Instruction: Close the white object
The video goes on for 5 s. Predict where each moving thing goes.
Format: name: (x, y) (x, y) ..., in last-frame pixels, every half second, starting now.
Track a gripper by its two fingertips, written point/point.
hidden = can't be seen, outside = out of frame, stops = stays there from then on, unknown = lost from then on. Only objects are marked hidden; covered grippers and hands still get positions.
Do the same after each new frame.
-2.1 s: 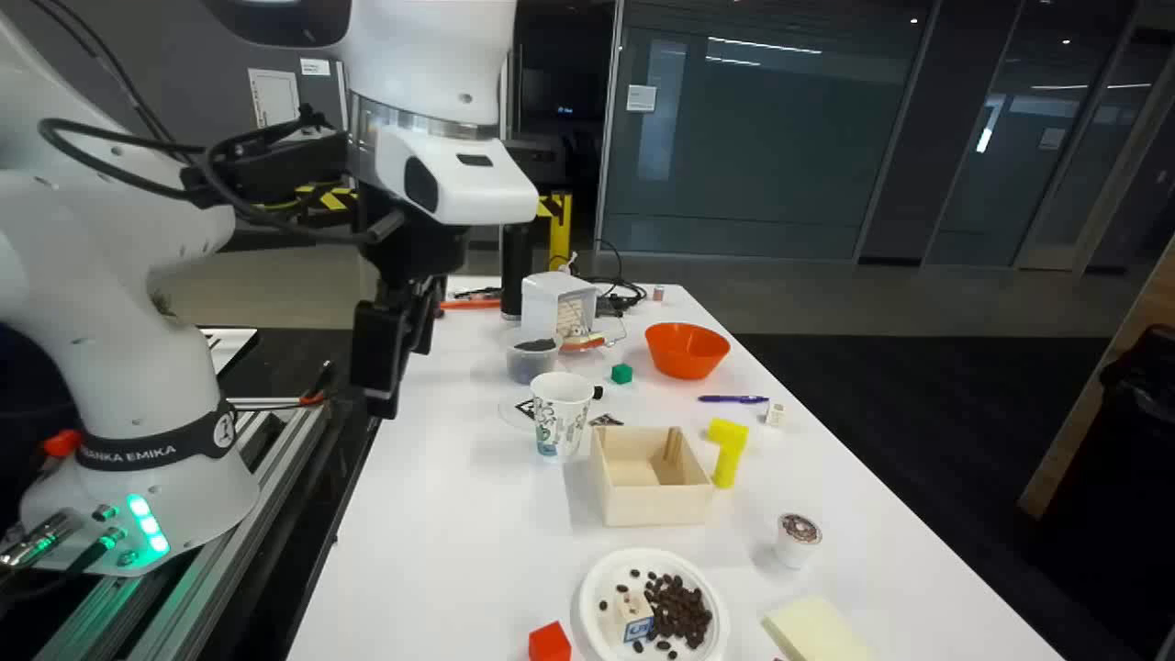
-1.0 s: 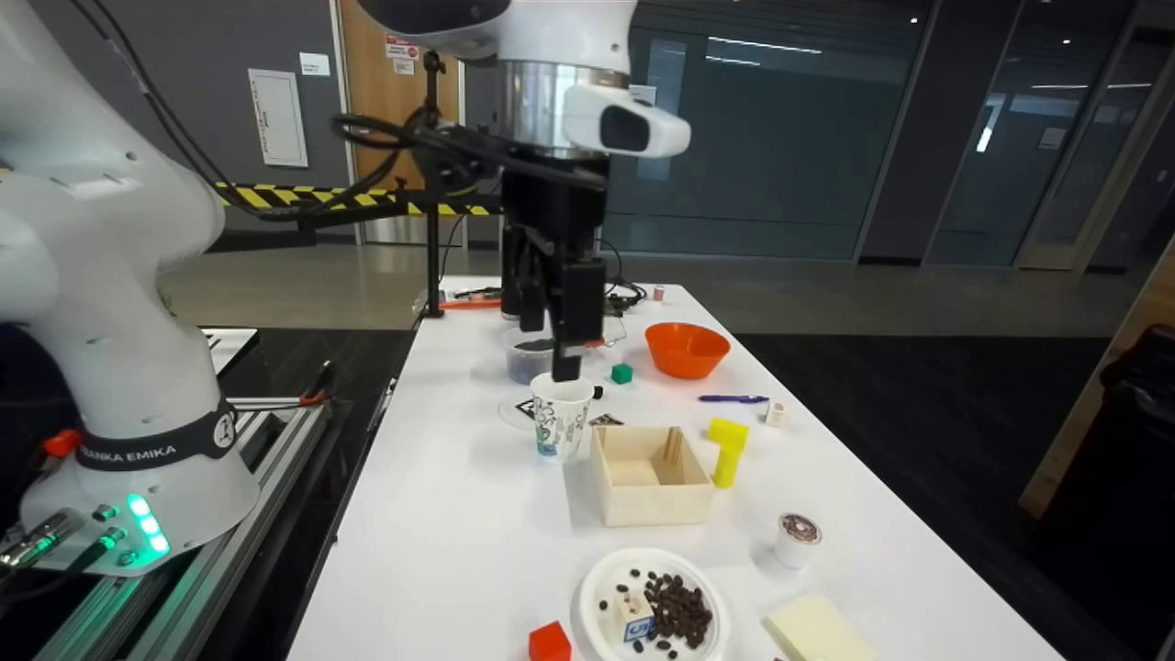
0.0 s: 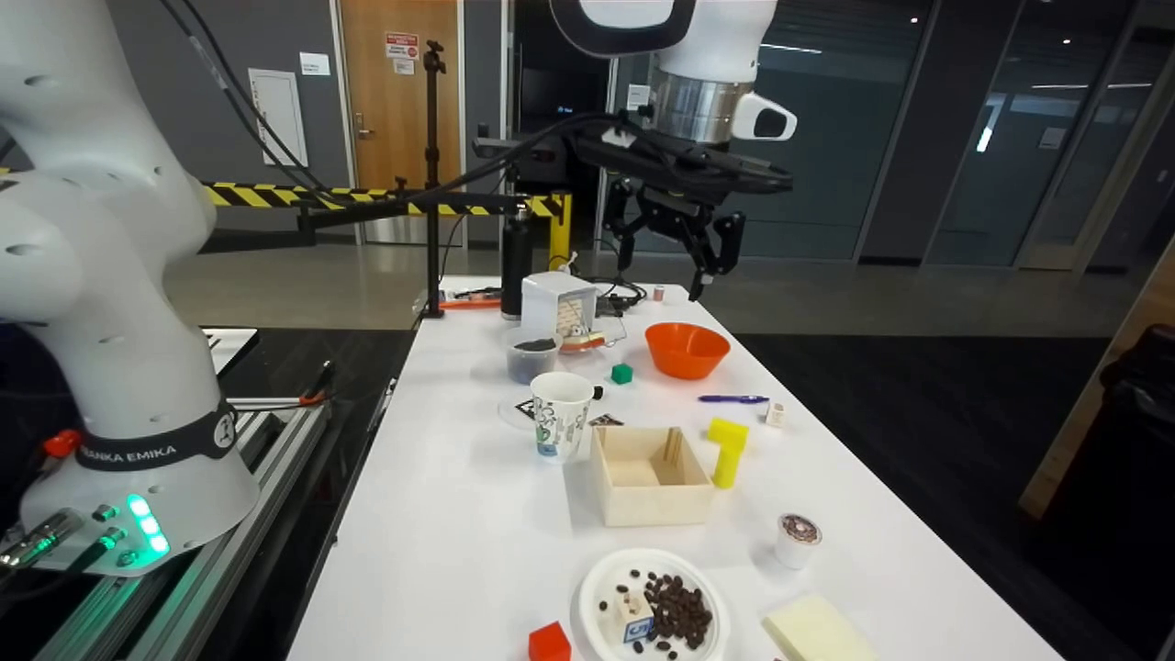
gripper: (693, 300)/(628, 272) (668, 306)/(613, 278) (651, 291)/(606, 263) (648, 284)/(610, 253) (673, 312)/(638, 278) (652, 340)/(620, 305) (645, 354)/(615, 320) (653, 351)/(624, 317) (648, 351)/(621, 319) stops

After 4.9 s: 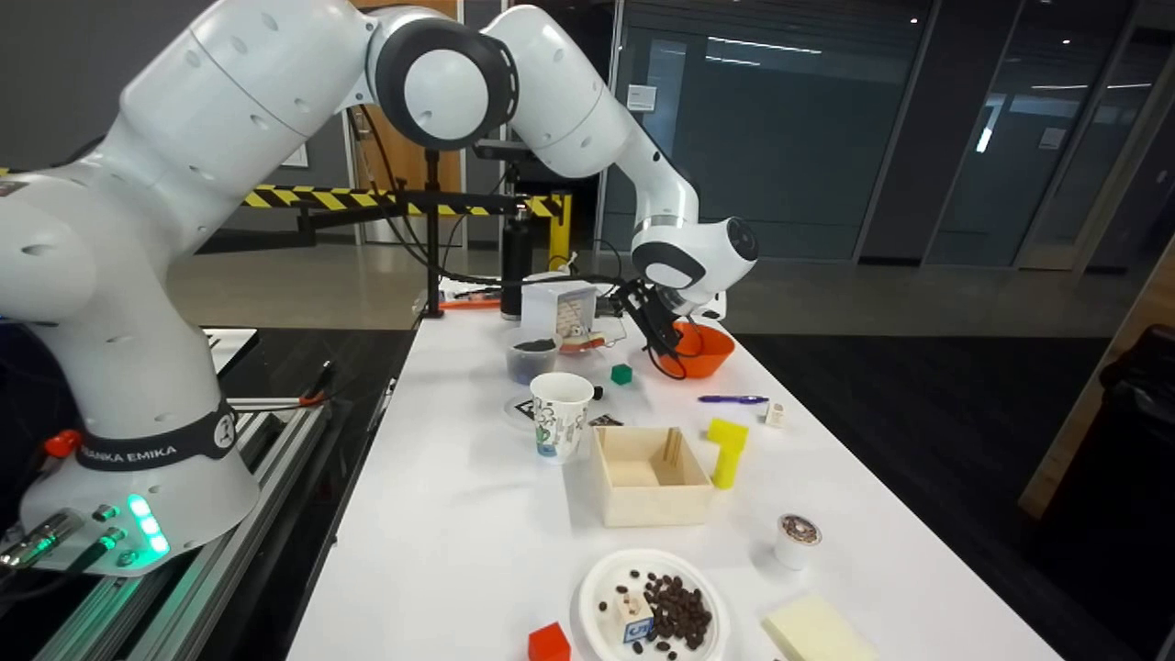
gripper: (644, 349)/(620, 315) (637, 345)/(615, 309) (635, 348)/(613, 311) (619, 354)/(600, 317) (606, 350)/(594, 328) (595, 336)/(587, 323) (587, 314)/(576, 298) (594, 312)/(575, 285) (587, 313)/(569, 283) (564, 324)/(559, 294) (560, 326)/(557, 296)

